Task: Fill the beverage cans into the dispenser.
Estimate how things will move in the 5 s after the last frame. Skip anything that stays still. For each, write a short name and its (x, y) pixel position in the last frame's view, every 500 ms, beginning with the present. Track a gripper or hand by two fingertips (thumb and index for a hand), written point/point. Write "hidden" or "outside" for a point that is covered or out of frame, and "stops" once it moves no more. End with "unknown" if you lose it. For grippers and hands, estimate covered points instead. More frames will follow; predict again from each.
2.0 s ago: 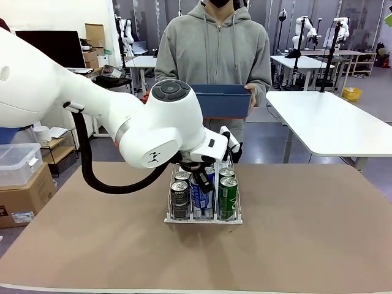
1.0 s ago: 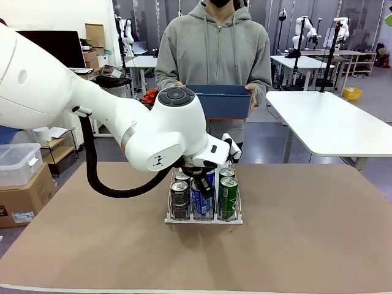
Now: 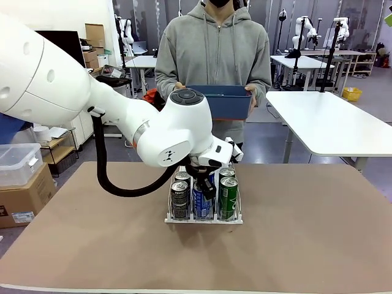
hand on the right: (245, 88)/(251, 108) (246, 88)/(251, 108) (246, 88)/(251, 108) (247, 88)/(252, 109) (247, 88)/(252, 109) (247, 87)/(252, 108) (246, 86)/(252, 108) (246, 86)/(256, 108) (246, 86)/(259, 108) (223, 90)/(221, 95) (223, 93)/(217, 94)
robot's left gripper: (208, 200)/(201, 187) (214, 202)/(204, 184) (214, 188)/(201, 168) (213, 183)/(200, 163) (214, 184)/(200, 164) (216, 170)/(202, 153) (165, 109)/(154, 97) (141, 61)/(130, 50) (119, 40)/(107, 30) (125, 43)/(113, 33) (125, 43)/(113, 32)

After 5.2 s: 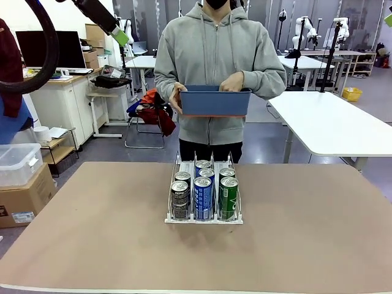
green and white can: hidden hidden (283, 36) (299, 50) (298, 54) (300, 62) (301, 64) (302, 64) stops
blue plastic bin: (215, 100) (207, 100) (195, 100) (187, 103) (191, 105) (198, 104) (200, 104) (202, 104) (203, 104) stops
hand on the left: (187, 90)/(183, 111) (180, 90)/(174, 110) (168, 89)/(162, 110) (160, 91)/(153, 112) (163, 93)/(157, 114) (170, 92)/(165, 114) (172, 92)/(166, 113) (174, 93)/(167, 113) (175, 93)/(169, 114) stops
hand on the right: (226, 94)/(220, 95) (249, 57)/(250, 53) (276, 47)/(288, 45) (288, 60)/(307, 62) (288, 64)/(306, 66) (290, 71)/(308, 73) (291, 73)/(308, 75) (292, 73)/(310, 75) stops
robot's right gripper: outside/(391, 20) outside/(391, 19) outside/(391, 19) outside/(391, 19) outside/(391, 20) outside/(391, 19) (390, 11)/(384, 22) (355, 19)/(350, 30) stops

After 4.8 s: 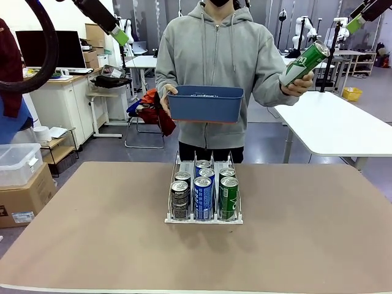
robot's right gripper: (353, 19)/(348, 30) (353, 19)/(348, 30) (349, 20)/(344, 31) (333, 29)/(329, 39) (320, 40)/(317, 48) (314, 50)/(312, 56) (312, 53)/(310, 59) (311, 56)/(309, 62) (310, 58)/(308, 62) (311, 58)/(309, 62) (311, 55)/(308, 59)

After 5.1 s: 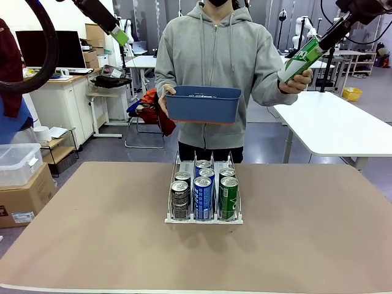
green and white can: (302, 60) (301, 61) (302, 61) (302, 61) (302, 62) (303, 68) (305, 82) (308, 97) (306, 126) (270, 161) (269, 164)
blue plastic bin: (203, 104) (202, 105) (202, 104) (201, 103) (199, 101) (201, 101) (207, 101) (214, 101) stops
hand on the left: (175, 93)/(169, 114) (174, 93)/(168, 114) (175, 93)/(168, 114) (173, 91)/(166, 113) (171, 90)/(165, 112) (172, 89)/(167, 111) (179, 89)/(173, 110) (185, 89)/(179, 110) (188, 90)/(183, 110) stops
hand on the right: (292, 70)/(309, 72) (291, 70)/(309, 72) (292, 70)/(309, 72) (288, 78)/(303, 88) (285, 85)/(297, 104) (279, 90)/(287, 113) (266, 89)/(272, 111) (254, 88)/(257, 110) (250, 88)/(251, 110) stops
robot's right gripper: (311, 55)/(308, 59) (310, 55)/(308, 59) (310, 55)/(308, 59) (310, 56)/(308, 60) (310, 56)/(308, 60) (310, 56)/(308, 60) (310, 56)/(308, 60) (316, 73)/(312, 76) (314, 118)/(311, 128) (278, 152)/(277, 163) (275, 154)/(275, 166)

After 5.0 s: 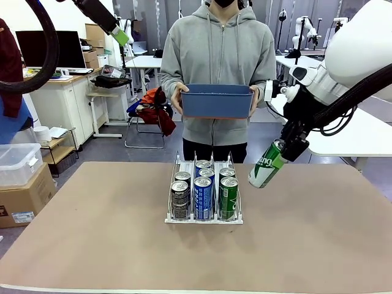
green and white can: (269, 164) (264, 178) (252, 192) (244, 196) (242, 196) (239, 195) (235, 190) (230, 185) (228, 182) (231, 183) (233, 184)
green soda can: (228, 198) (228, 198) (228, 198) (228, 198) (228, 198) (228, 198) (227, 194) (227, 188) (229, 187) stops
green soda can: (227, 188) (227, 188) (227, 188) (227, 188) (227, 188) (226, 187) (226, 184) (226, 179) stops
robot's right gripper: (275, 154)/(275, 166) (271, 170)/(271, 181) (260, 184)/(258, 195) (249, 186)/(245, 196) (251, 187)/(247, 198) (246, 186)/(242, 196) (242, 182)/(237, 191) (236, 176)/(230, 183) (234, 174)/(227, 181) (238, 175)/(230, 181) (240, 176)/(232, 182)

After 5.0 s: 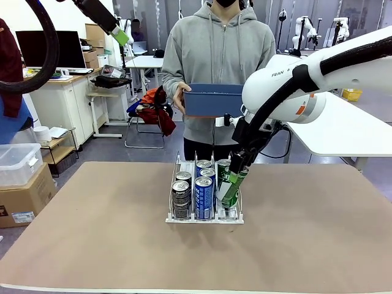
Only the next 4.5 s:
green and white can: (233, 184) (238, 186) (237, 190) (233, 196) (228, 198) stops
robot's right gripper: (240, 176)/(232, 182) (248, 179)/(240, 184) (245, 183)/(238, 188) (247, 178)/(236, 190) (251, 168)/(239, 180) (253, 165)/(240, 177) (252, 165)/(240, 177) (260, 132)/(250, 139) (273, 128)/(266, 133) (273, 126)/(265, 131)

